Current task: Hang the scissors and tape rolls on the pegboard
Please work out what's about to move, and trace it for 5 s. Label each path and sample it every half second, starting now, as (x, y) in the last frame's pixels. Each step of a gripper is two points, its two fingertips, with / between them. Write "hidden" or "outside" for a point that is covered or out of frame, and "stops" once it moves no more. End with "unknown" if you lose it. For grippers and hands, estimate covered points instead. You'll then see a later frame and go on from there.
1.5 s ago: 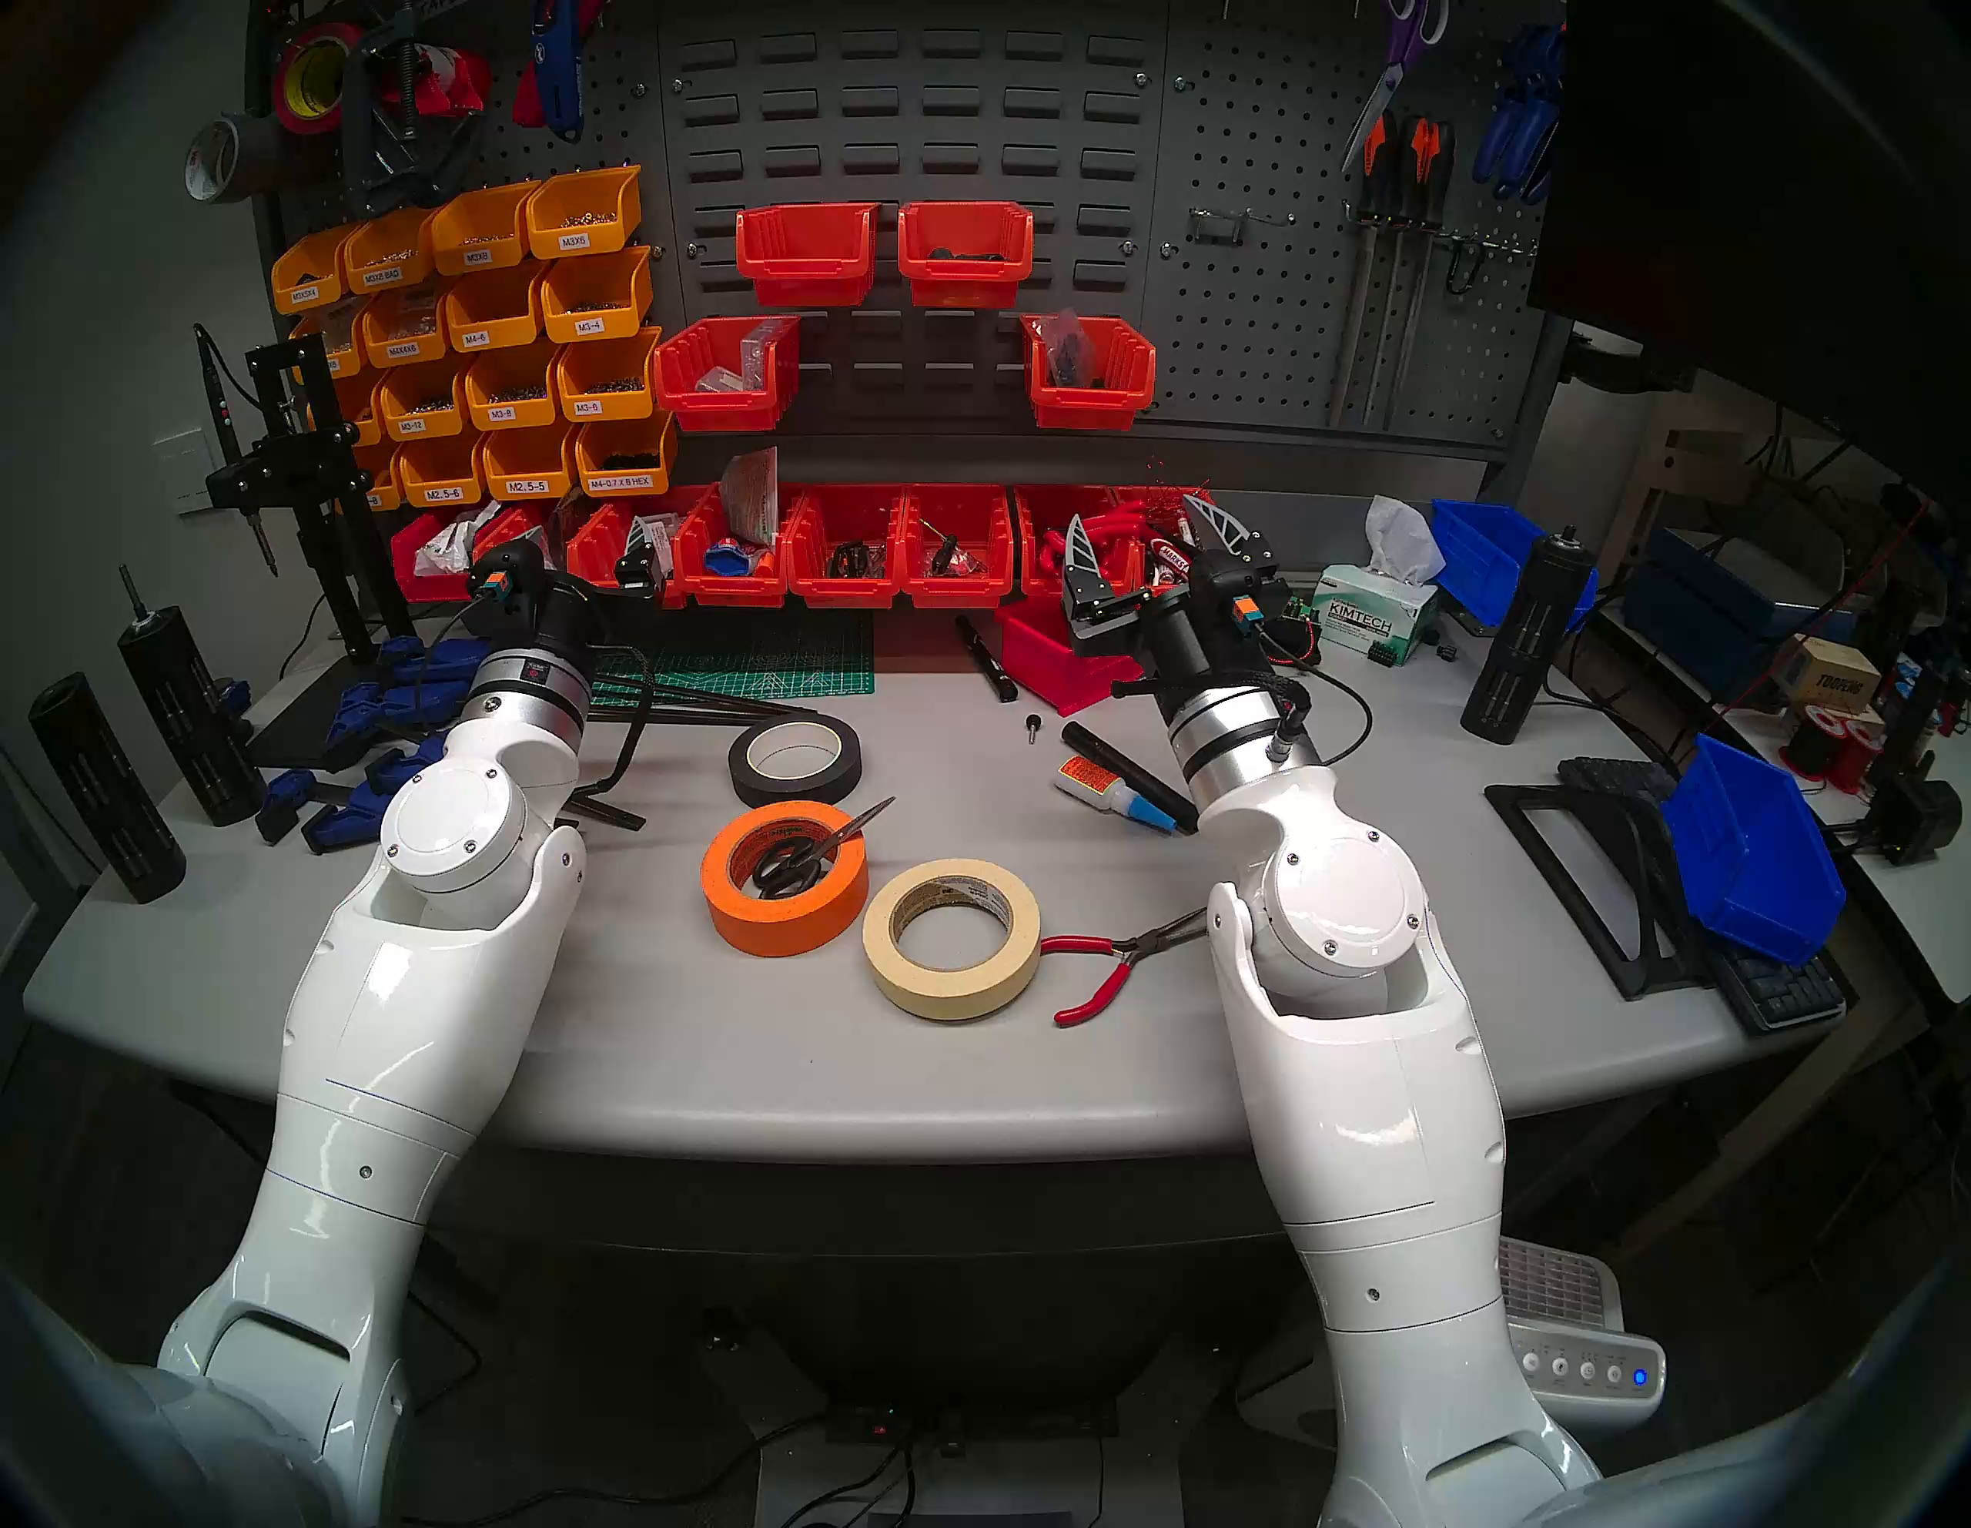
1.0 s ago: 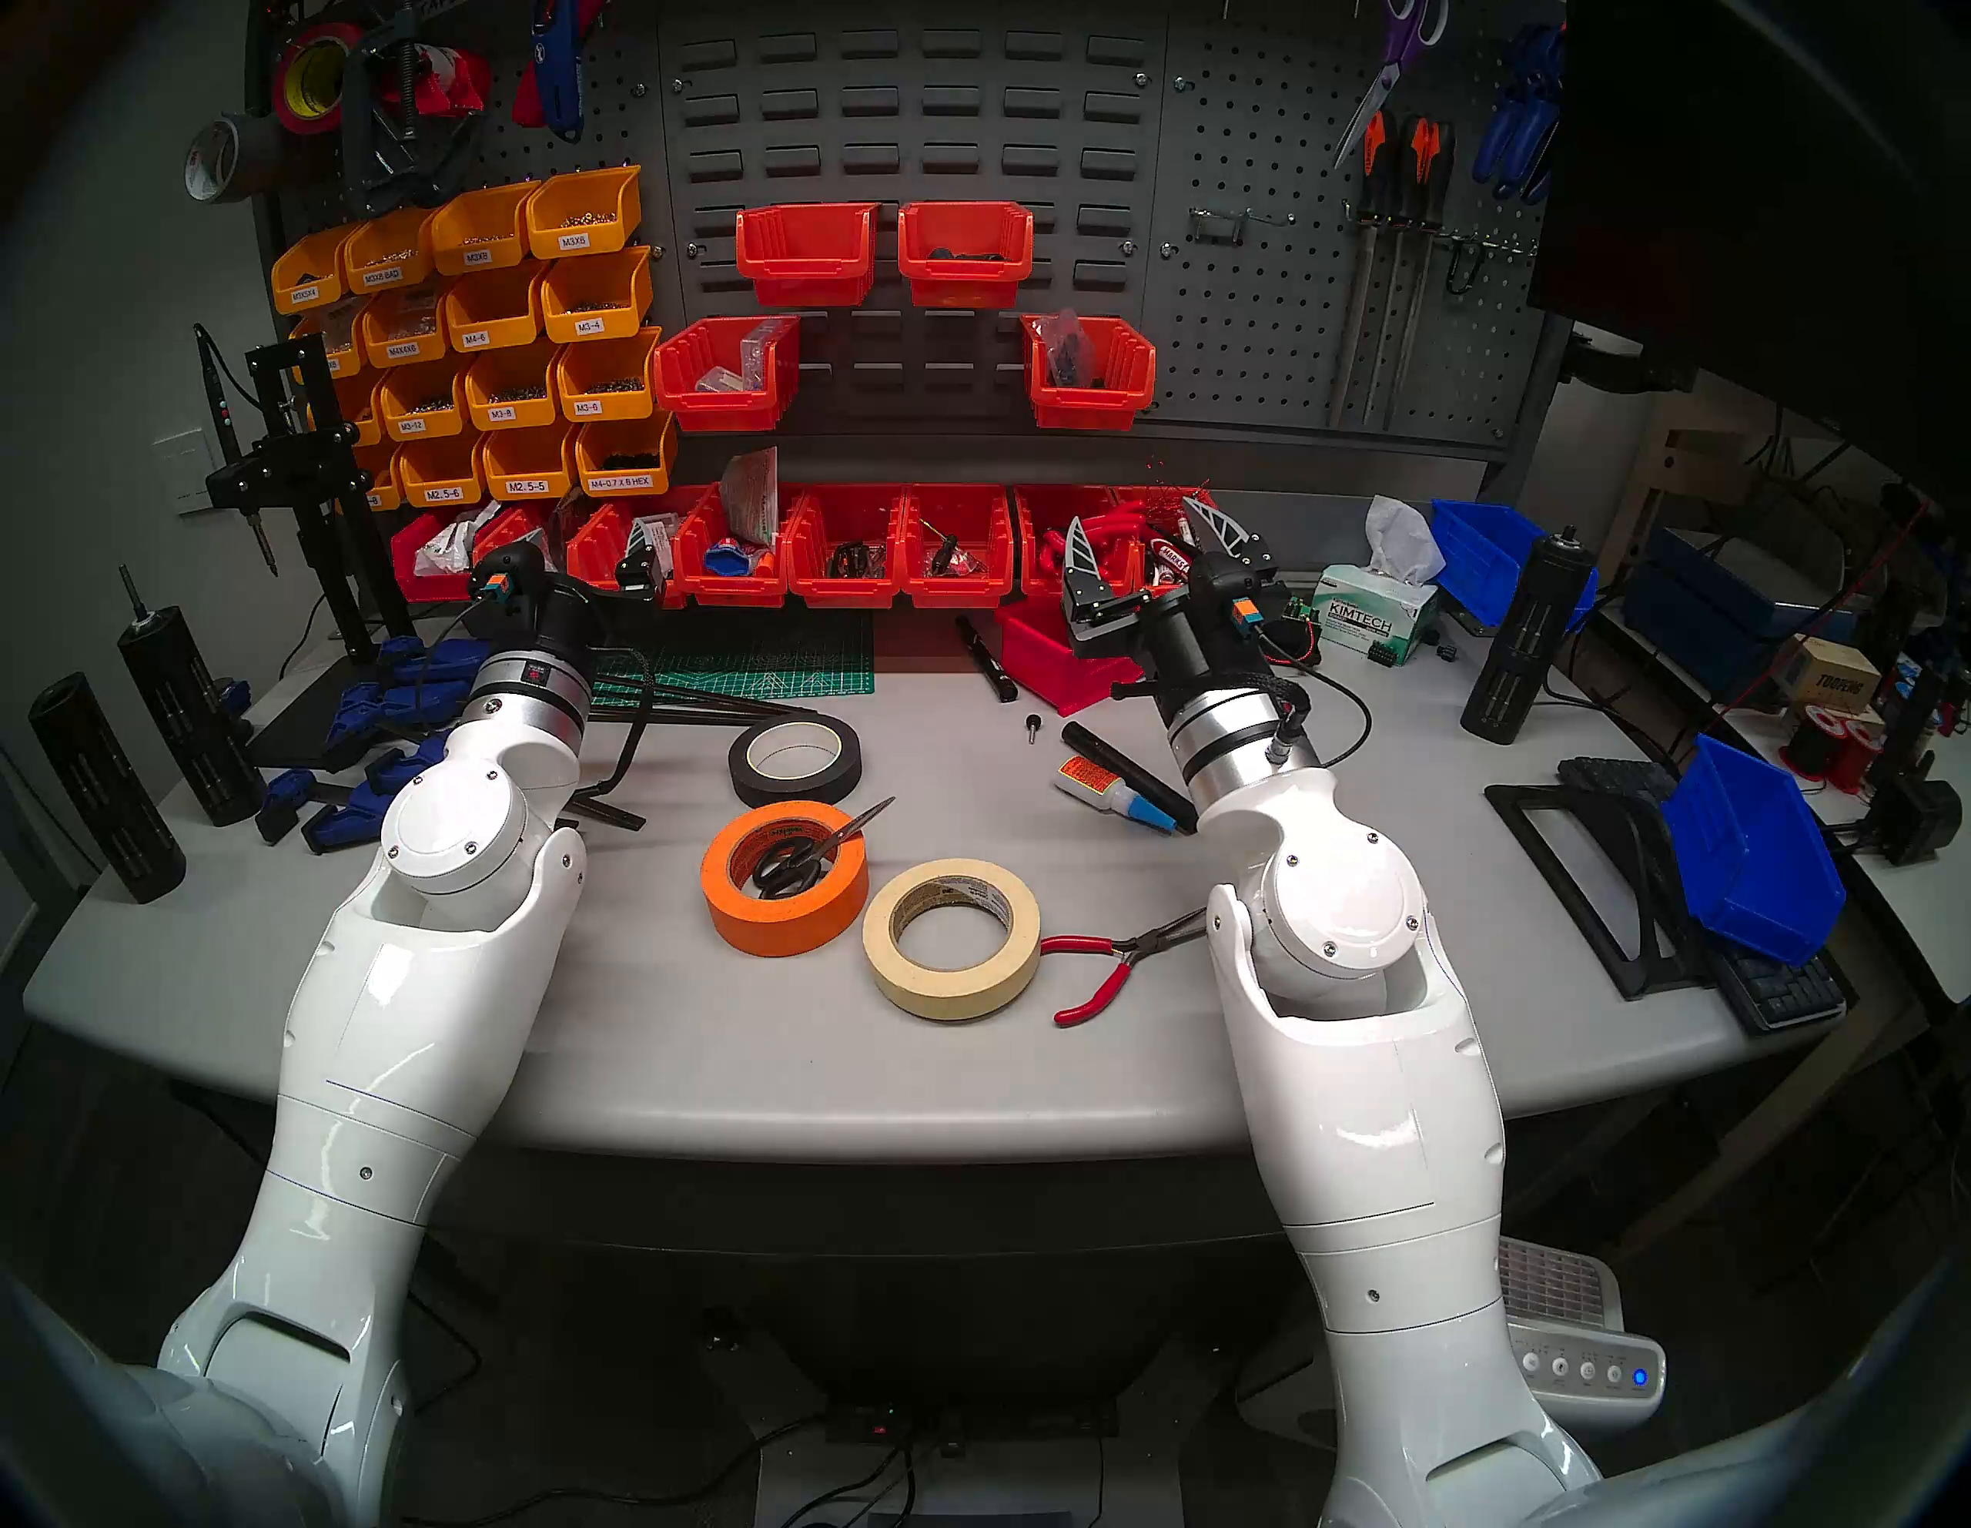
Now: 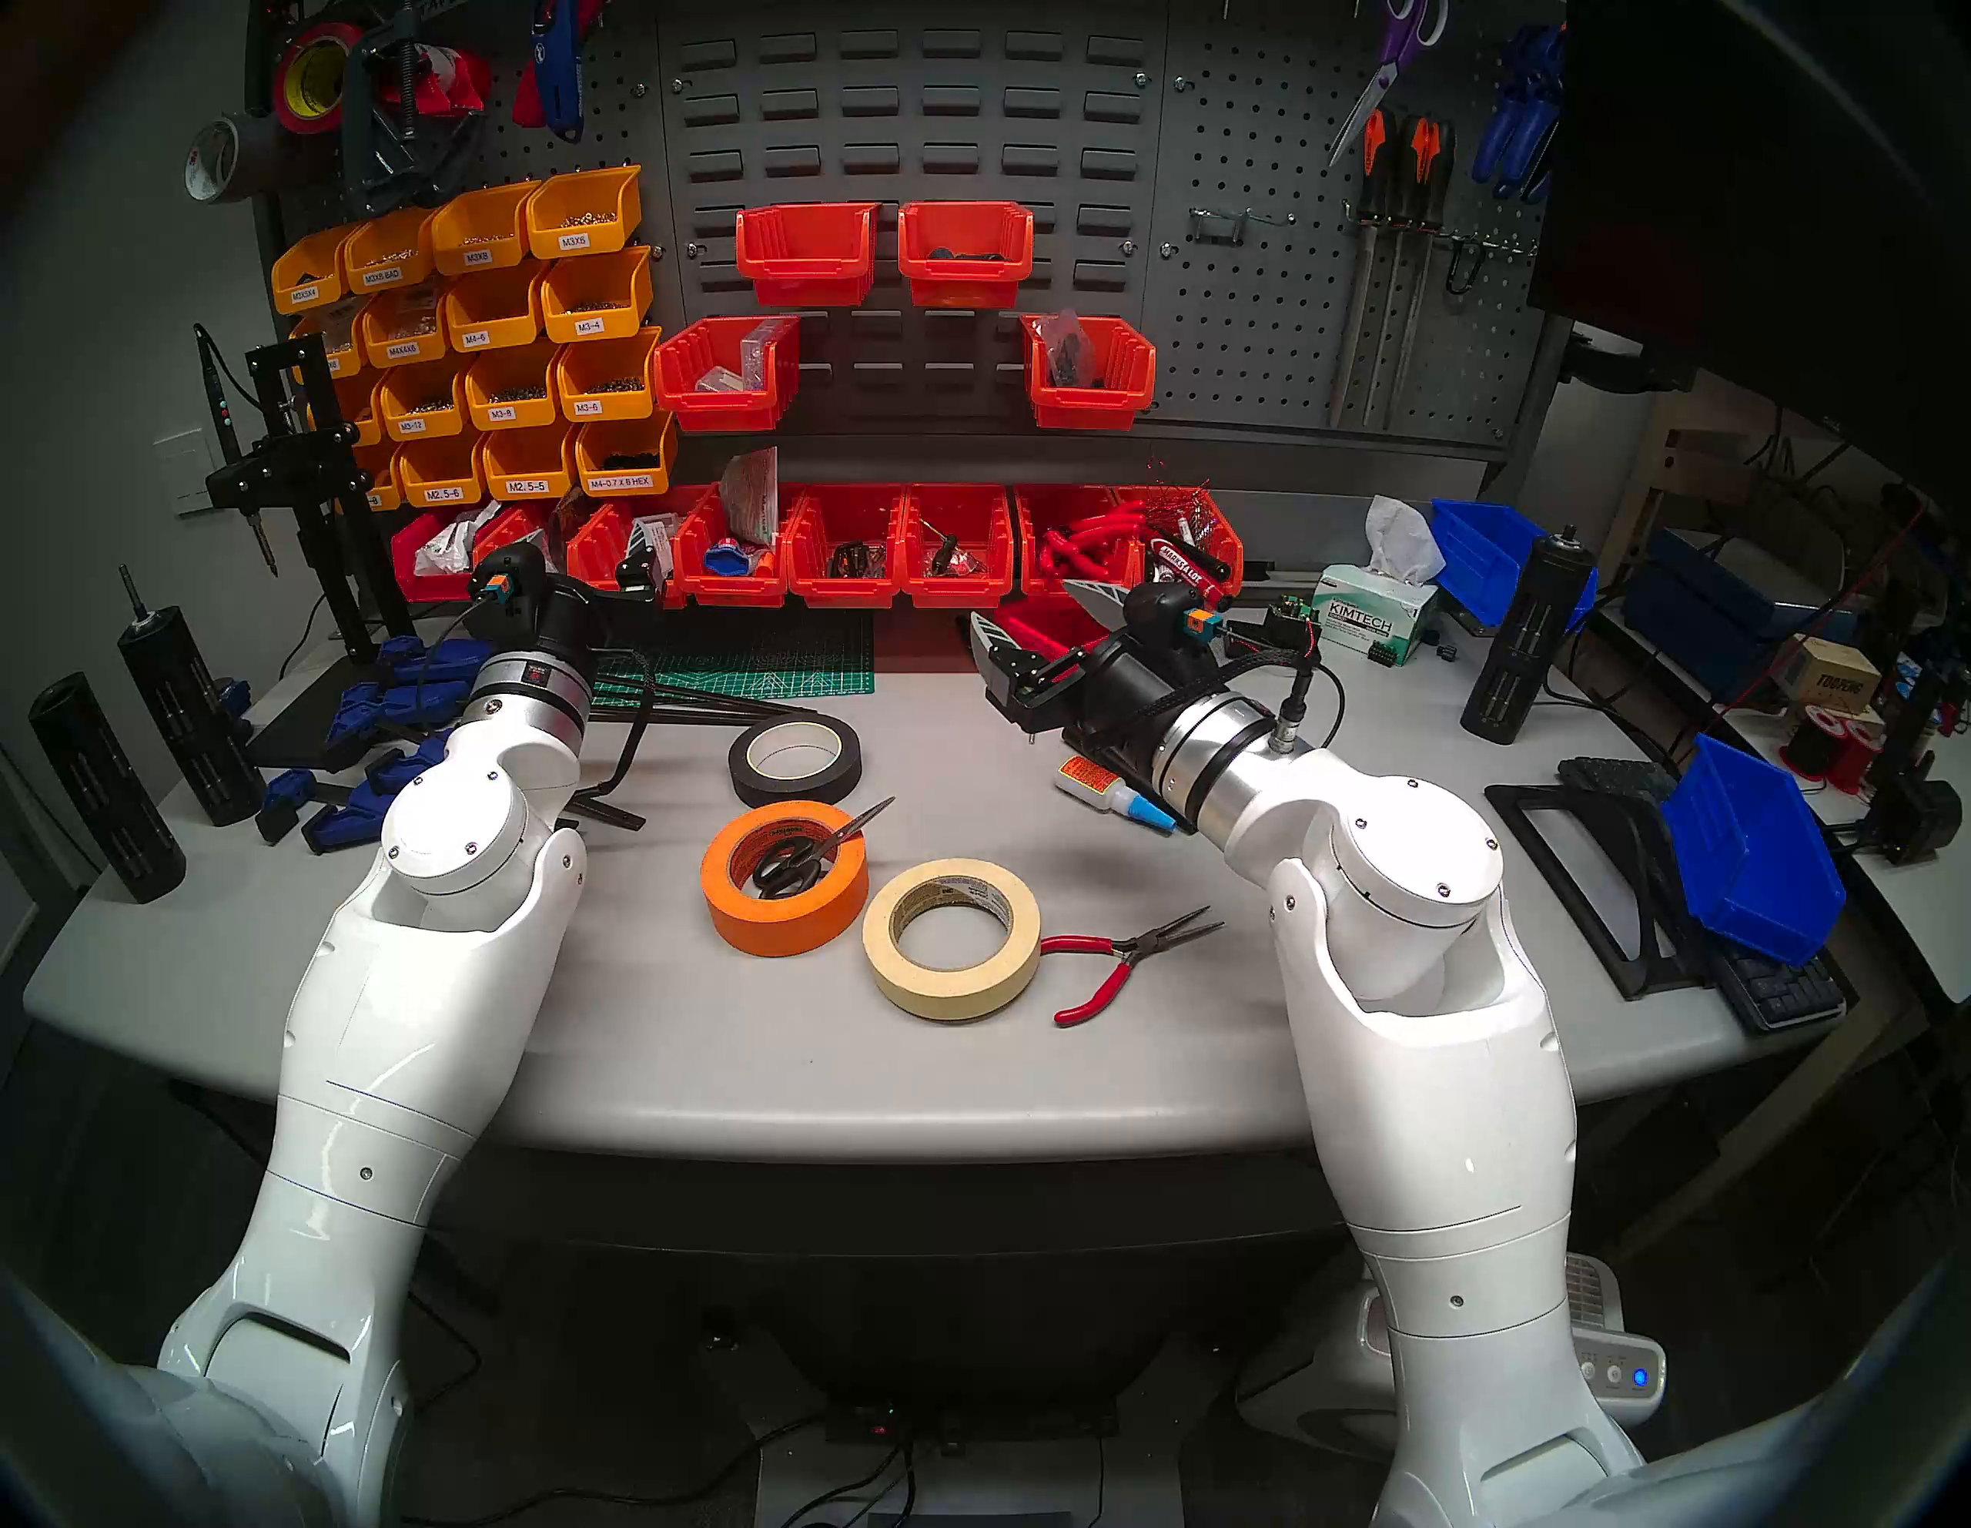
robot's right gripper: (1096, 607)/(1007, 641) (1032, 712)/(953, 737) (1007, 765)/(938, 768) (985, 756)/(919, 748) (961, 753)/(911, 747) (966, 792)/(917, 792) (959, 794)/(910, 795) (944, 807)/(904, 809) (940, 819)/(908, 821) (963, 812)/(916, 813) (971, 809)/(921, 806)

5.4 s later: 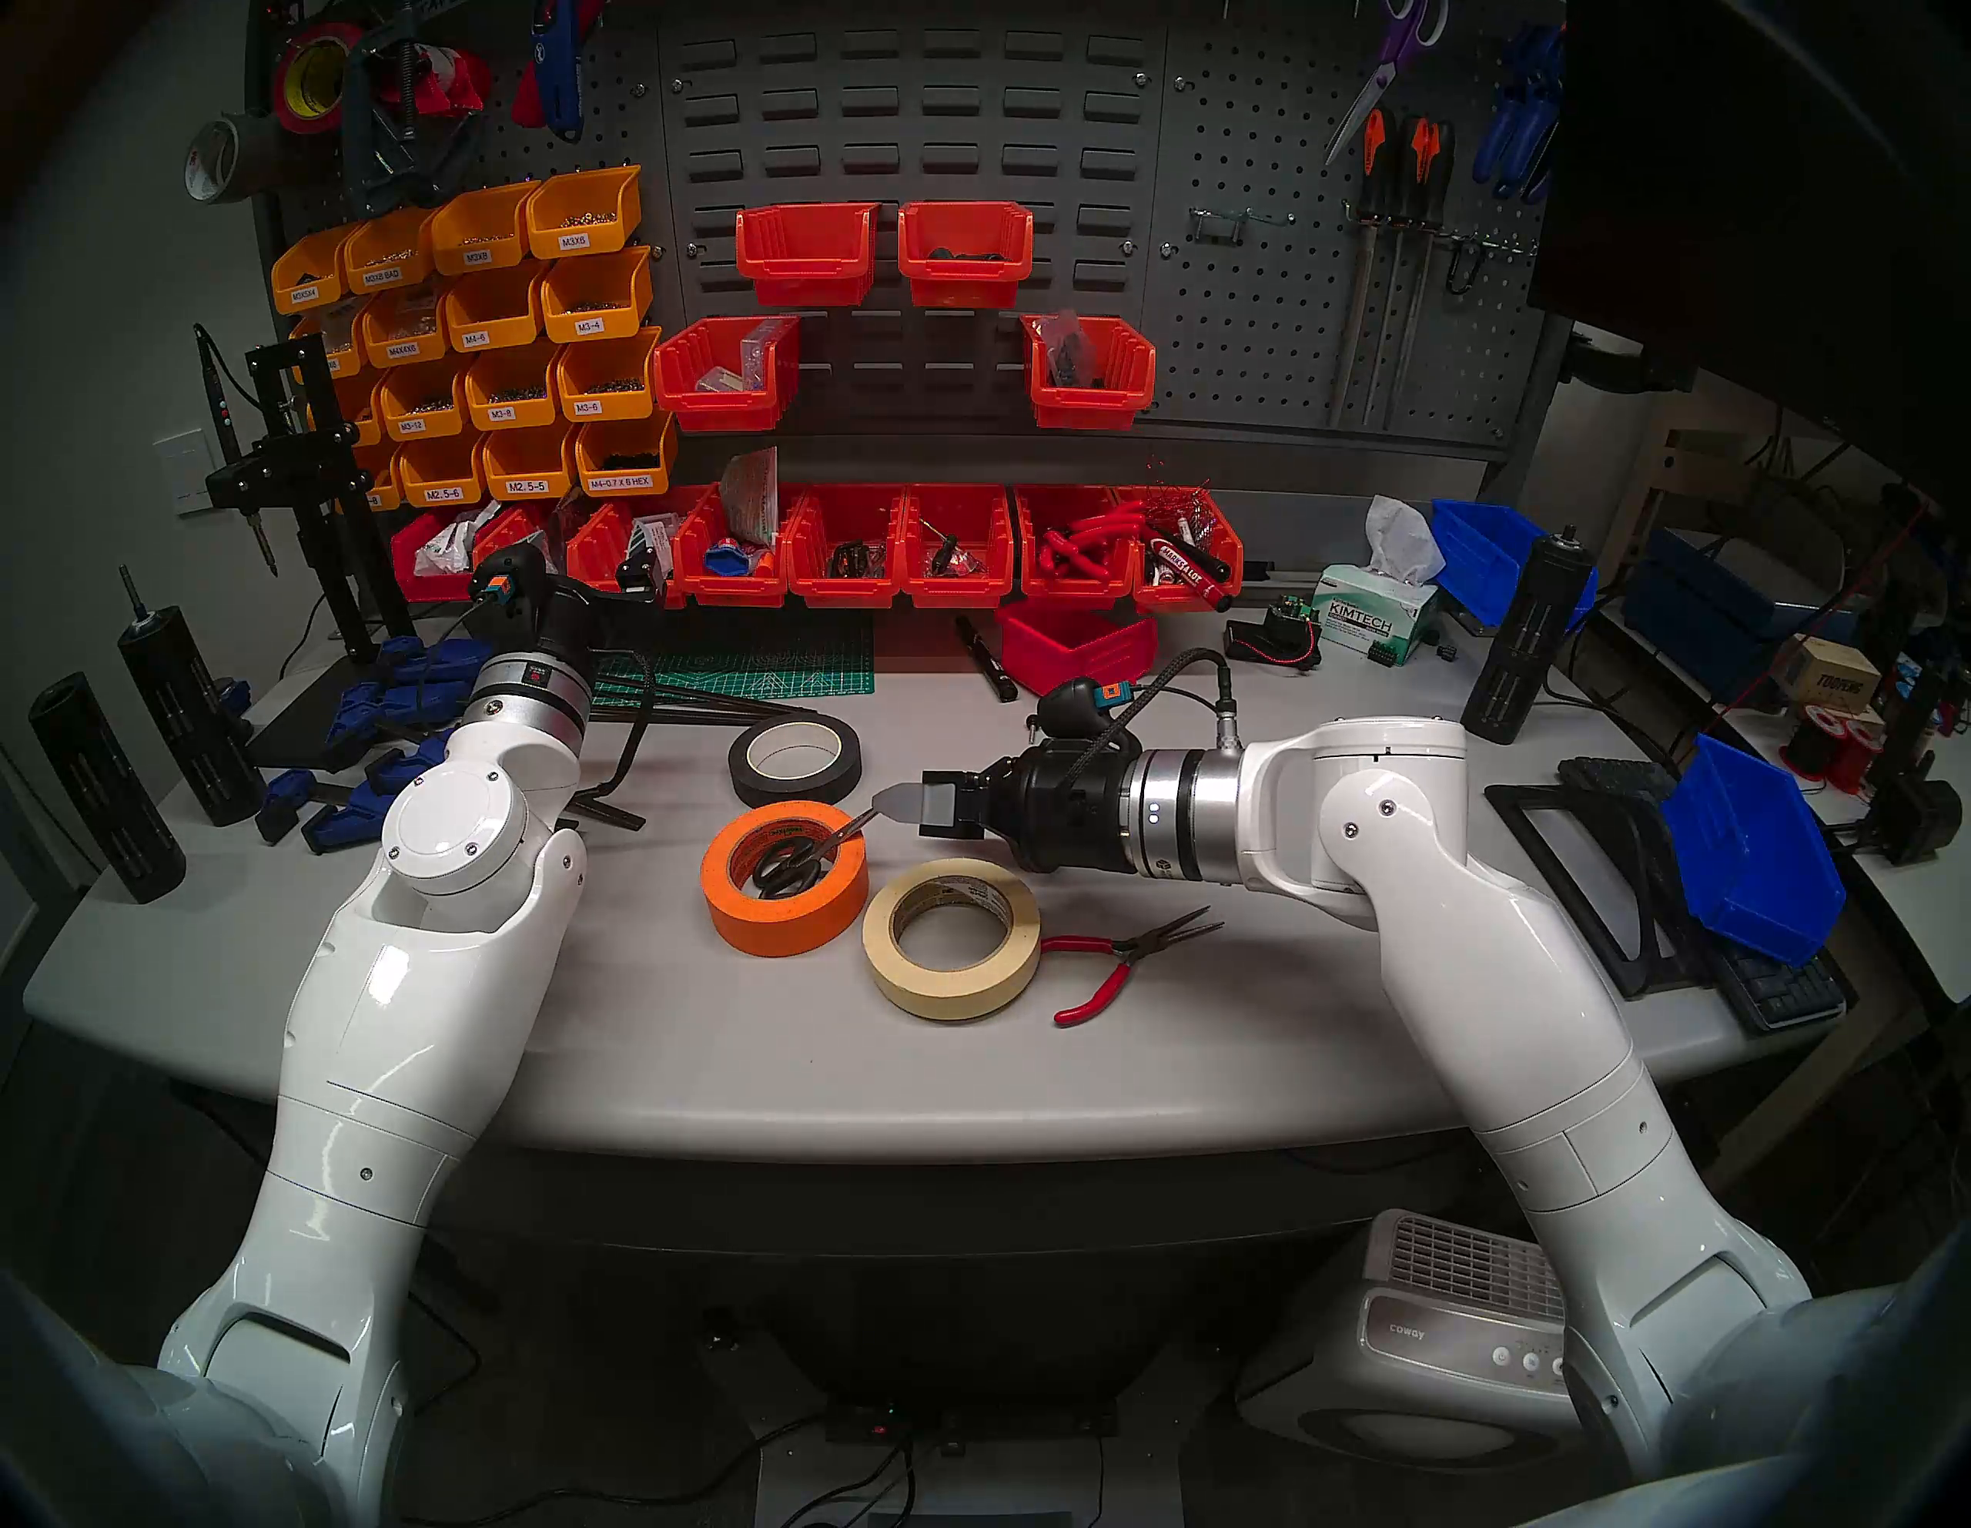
black-handled scissors: (810, 853) (810, 853) (810, 853) (810, 853) (810, 853) (810, 851) (812, 845) (823, 819) (862, 697) (986, 529) (1121, 396)
robot's right gripper: (971, 808)/(920, 804) (977, 810)/(918, 806) (977, 811)/(918, 806) (966, 816)/(907, 809) (945, 818)/(888, 809) (924, 814)/(902, 811) (910, 806)/(909, 806) (925, 778)/(924, 778) (979, 683)/(978, 683) (1120, 513)/(1119, 512) (1272, 419)/(1271, 418)

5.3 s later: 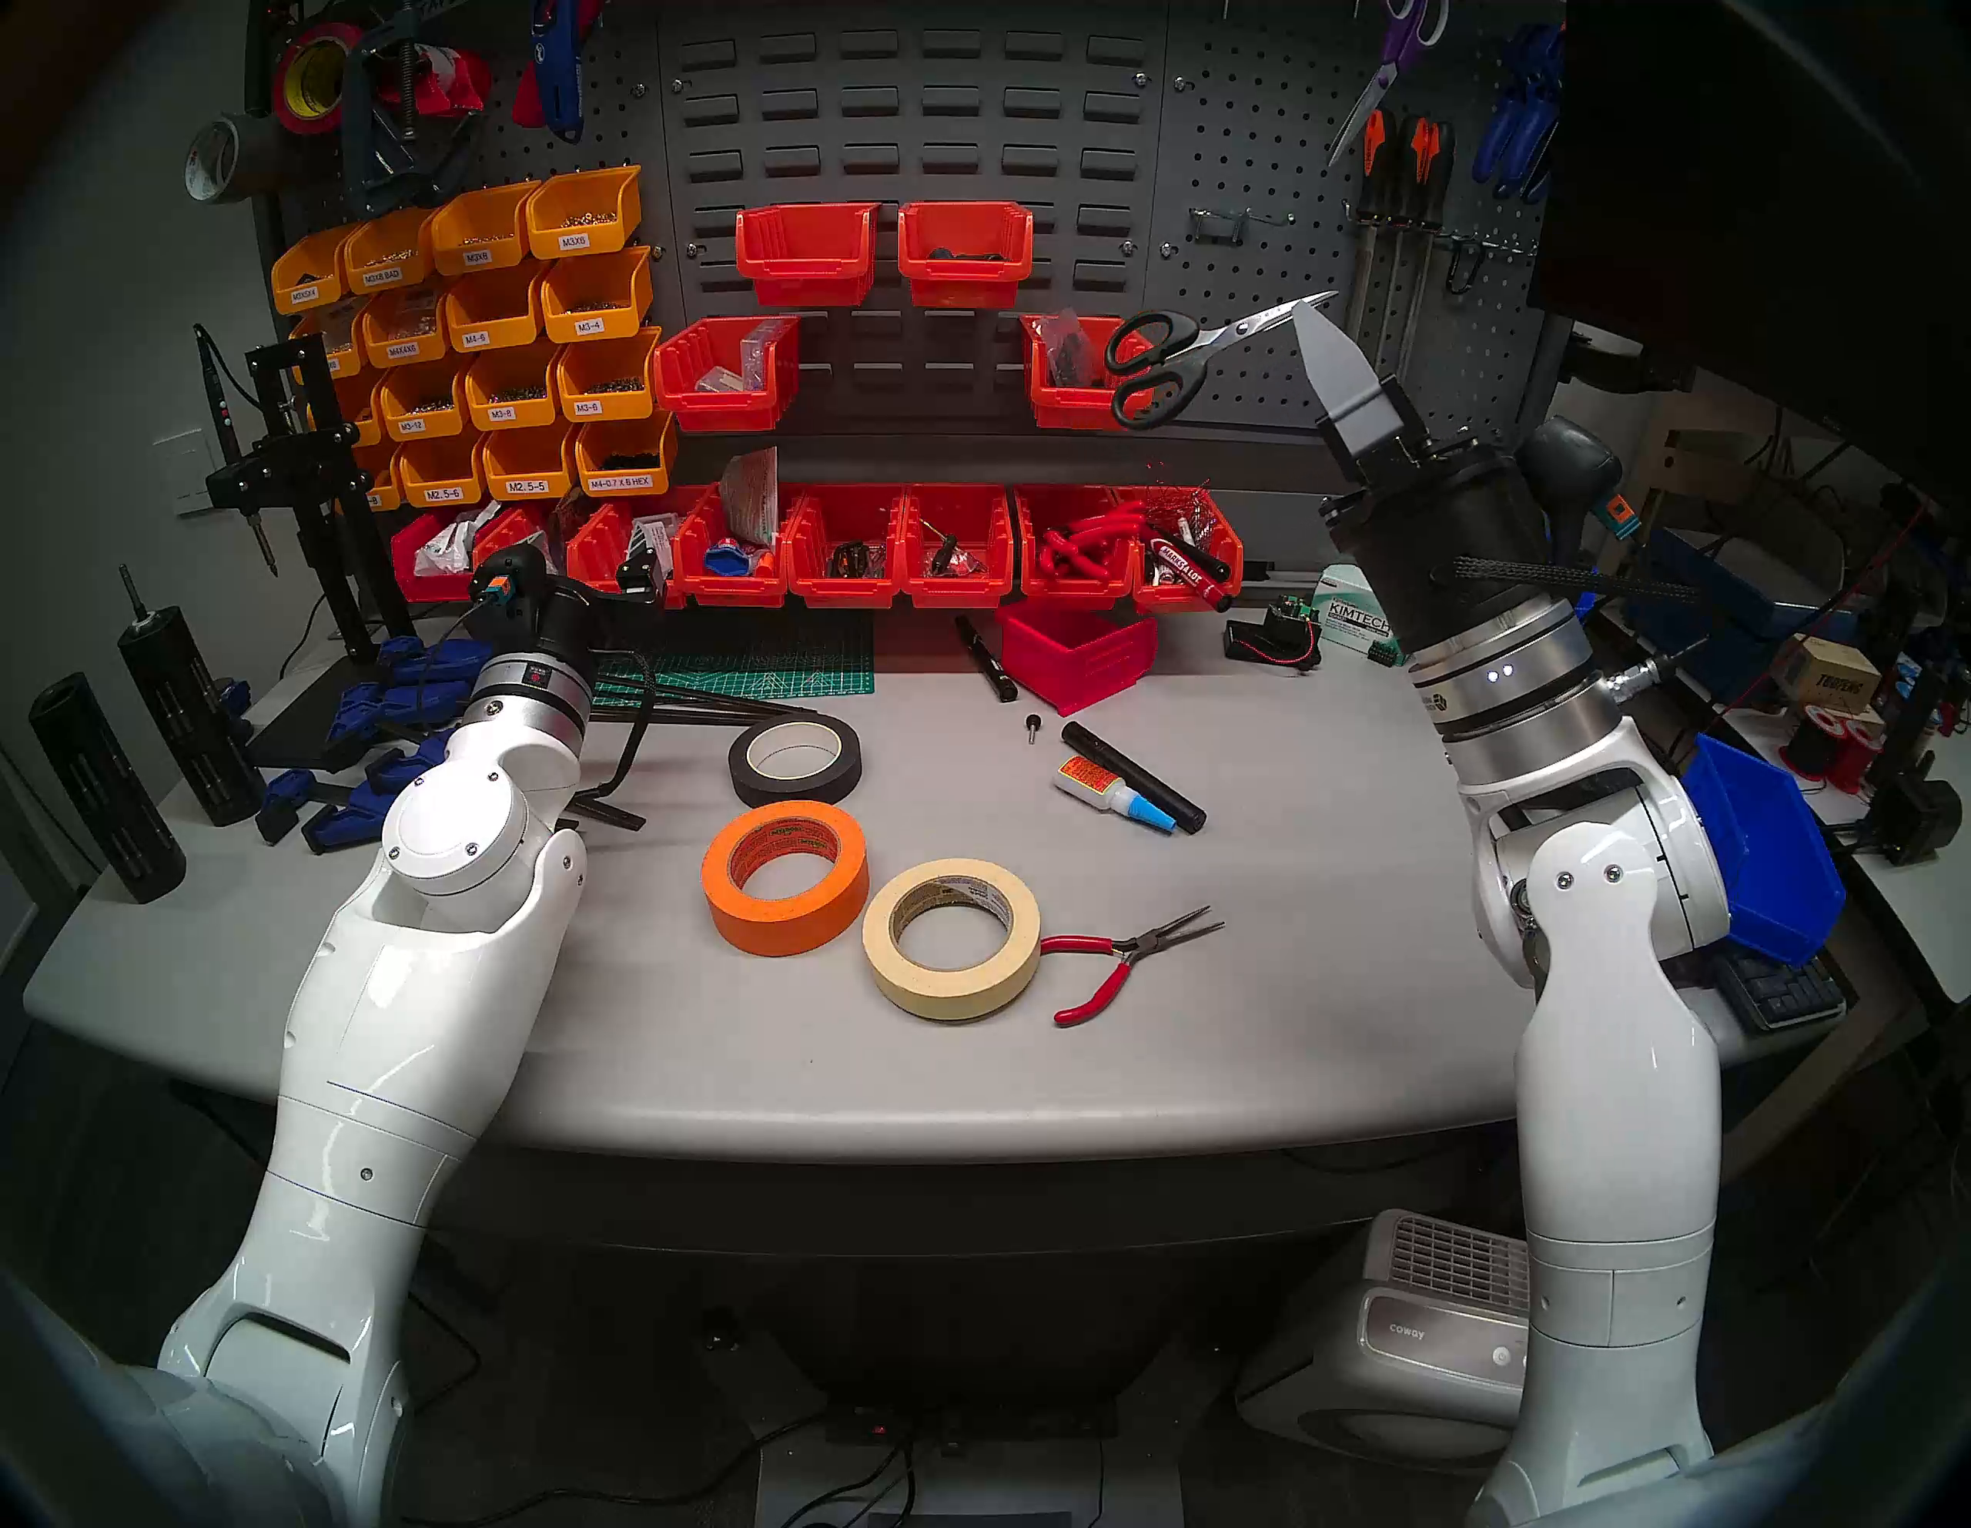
black-handled scissors: (1195, 351) (1204, 347) (1130, 407) (1086, 432) (1053, 444) (1022, 422) (993, 417) (958, 421) (912, 417) (865, 414) (840, 417)
robot's left gripper: (528, 563)/(625, 554) (528, 563)/(625, 554) (528, 561)/(626, 553) (585, 506)/(683, 503) (664, 503)/(737, 481) (726, 520)/(755, 469) (766, 515)/(777, 450) (779, 506)/(786, 436) (777, 487)/(777, 413) stops
robot's right gripper: (1343, 379)/(1342, 378) (1359, 375)/(1359, 374) (1257, 425)/(1257, 424) (1205, 459)/(1205, 459) (1186, 456)/(1185, 456) (1165, 428)/(1164, 427) (1121, 435)/(1121, 435) (1079, 420)/(1078, 419) (1021, 416)/(1020, 414) (978, 409)/(977, 407) (943, 415)/(942, 414)

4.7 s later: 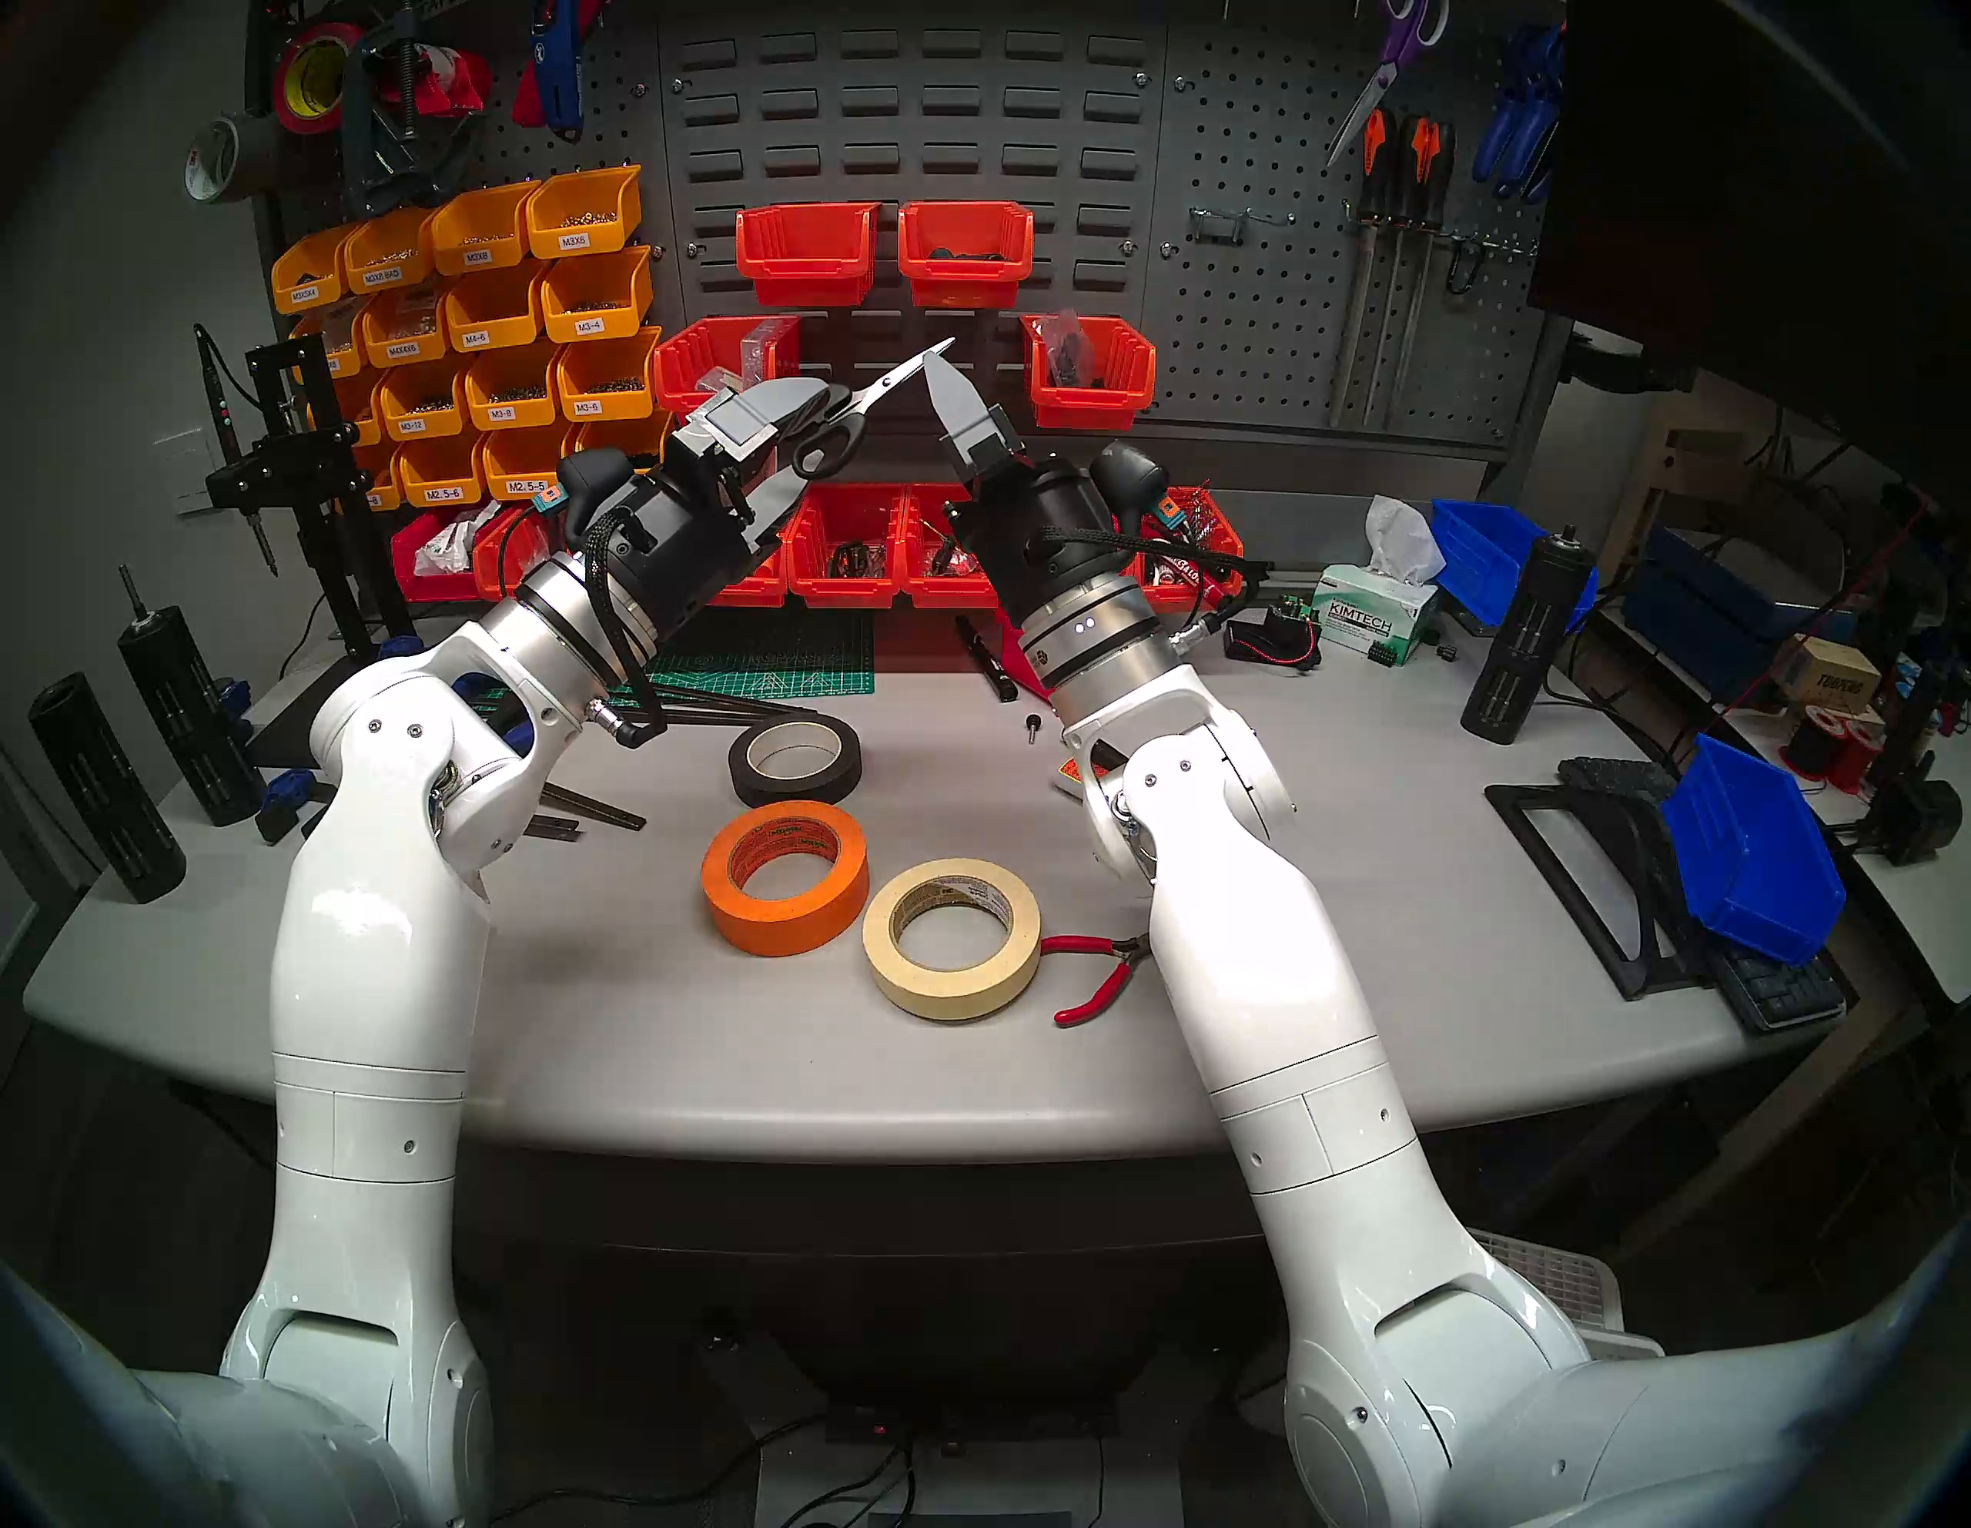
black-handled scissors: (847, 413) (836, 419) (827, 420) (821, 429) (829, 450) (832, 457) (812, 433) (819, 471) (801, 502) (805, 521) (810, 537)
robot's left gripper: (775, 490)/(773, 415) (763, 471)/(761, 434) (740, 441)/(740, 438) (731, 438)/(731, 435) (727, 421)/(728, 419) (761, 441)/(763, 439) (737, 403)/(738, 401) (757, 439)/(759, 438) (737, 454)/(739, 454) (751, 488)/(753, 488) (752, 492)/(754, 493)
robot's right gripper: (958, 407)/(957, 406) (942, 418)/(941, 417) (934, 429)/(934, 428) (923, 452)/(922, 451) (928, 500)/(893, 466) (948, 520)/(891, 507) (982, 584)/(917, 588) (979, 566)/(904, 592) (968, 585)/(891, 632) (945, 563)/(868, 621) (934, 571)/(860, 635)

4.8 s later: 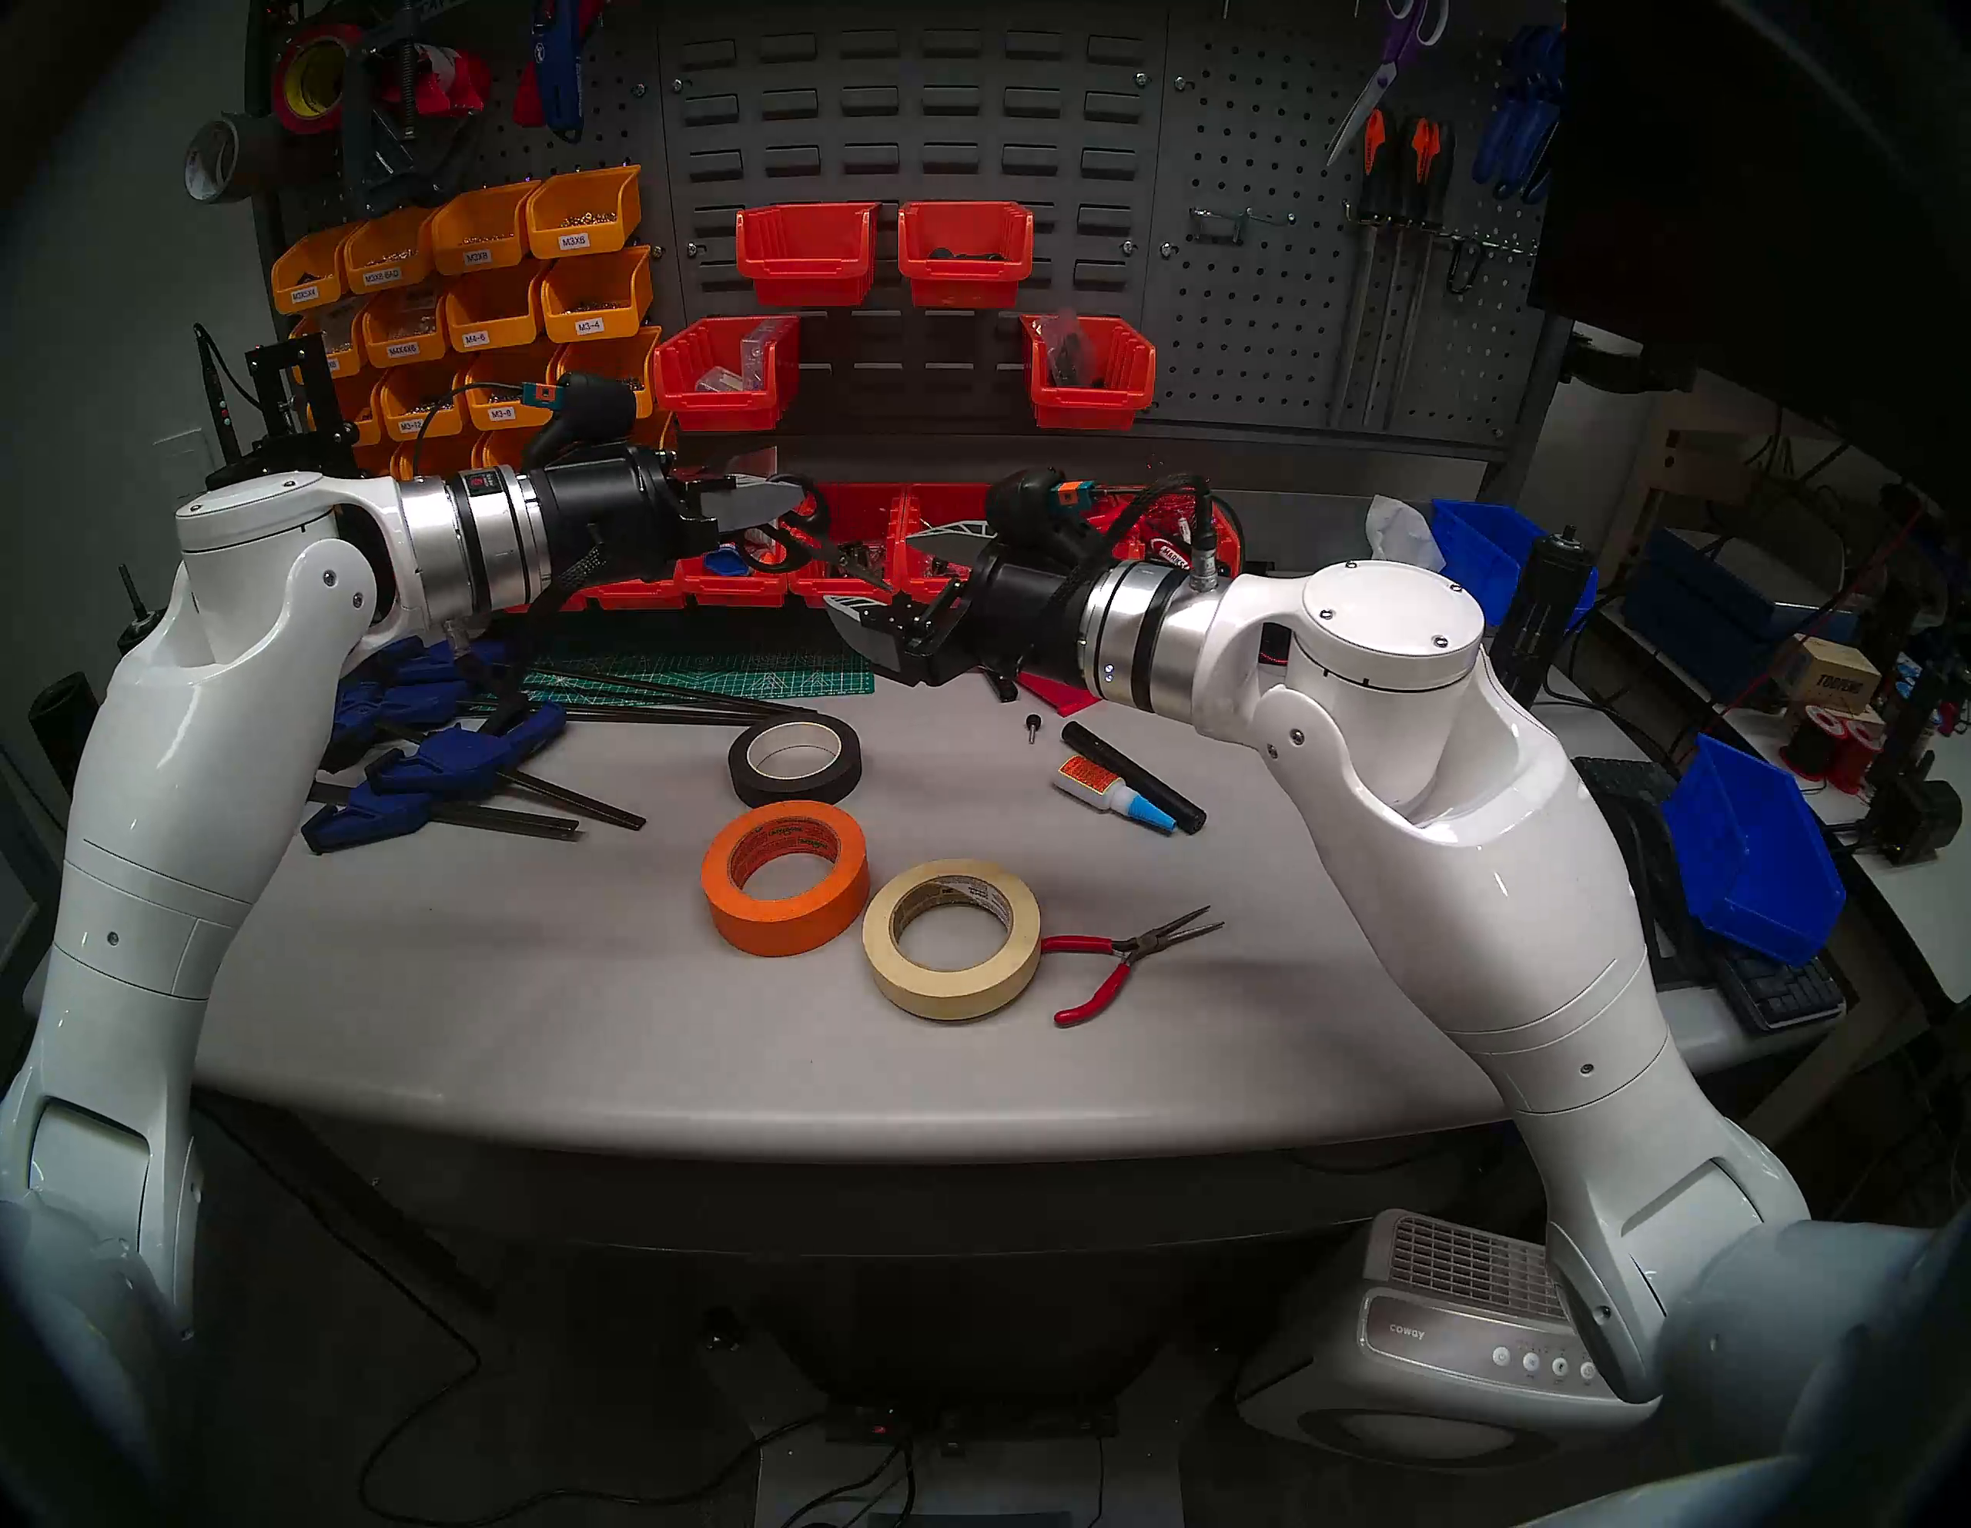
black-handled scissors: (807, 533) (814, 544) (821, 554) (825, 558) (825, 551) (828, 556) (830, 558) (830, 535) (857, 514) (936, 487) (1073, 414)
robot's left gripper: (745, 494)/(747, 494) (765, 491)/(766, 492) (763, 512)/(765, 513) (761, 515)/(763, 516) (764, 501)/(765, 503) (772, 506)/(775, 510) (777, 523)/(782, 533) (772, 527)/(796, 585) (738, 481)/(765, 537) (658, 387)/(707, 427) (575, 353)/(641, 363)
robot's right gripper: (948, 552)/(873, 613) (929, 581)/(859, 646) (927, 550)/(861, 611) (902, 575)/(867, 610) (879, 596)/(877, 597) (884, 603)/(882, 604) (887, 611)/(885, 613) (866, 578)/(865, 580) (886, 552)/(884, 554) (959, 519)/(957, 521) (1086, 441)/(1084, 442)

